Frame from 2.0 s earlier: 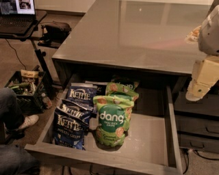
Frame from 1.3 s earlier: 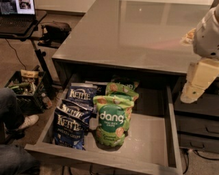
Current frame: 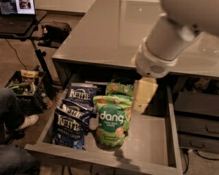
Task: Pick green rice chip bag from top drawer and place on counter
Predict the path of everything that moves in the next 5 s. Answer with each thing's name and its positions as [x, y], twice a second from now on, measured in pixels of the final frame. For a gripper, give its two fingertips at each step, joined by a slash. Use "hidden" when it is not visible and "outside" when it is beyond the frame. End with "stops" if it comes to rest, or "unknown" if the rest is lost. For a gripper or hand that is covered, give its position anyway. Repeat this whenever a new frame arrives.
green dang rice chip bag: [113, 120] [113, 120] [113, 120] [113, 120] [113, 120] [113, 120] [112, 121] [113, 121] [116, 120] [127, 120] [137, 114]
robot gripper: [138, 111]/[133, 62] [122, 114]/[123, 71] [118, 119]/[119, 79] [116, 122]/[117, 85] [115, 122]/[116, 87] [114, 121]/[115, 90] [113, 116]/[114, 107] [114, 115]/[114, 110] [117, 114]/[117, 109] [127, 114]/[127, 108] [137, 108]/[136, 102]

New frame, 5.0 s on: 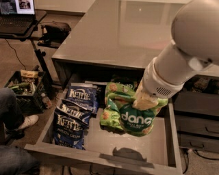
green dang rice chip bag: [137, 114] [144, 103] [151, 92] [156, 78] [162, 57] [167, 43] [168, 34] [164, 28] [158, 27] [152, 29] [150, 30]
robot gripper: [137, 108]/[136, 102] [144, 96]/[142, 90] [150, 84]/[148, 79] [155, 69]/[154, 64] [162, 47]/[160, 43] [168, 30]/[166, 27] [169, 21]/[168, 18] [165, 16]/[164, 13] [159, 15]/[158, 12] [153, 17]/[152, 14] [151, 19]/[149, 16]

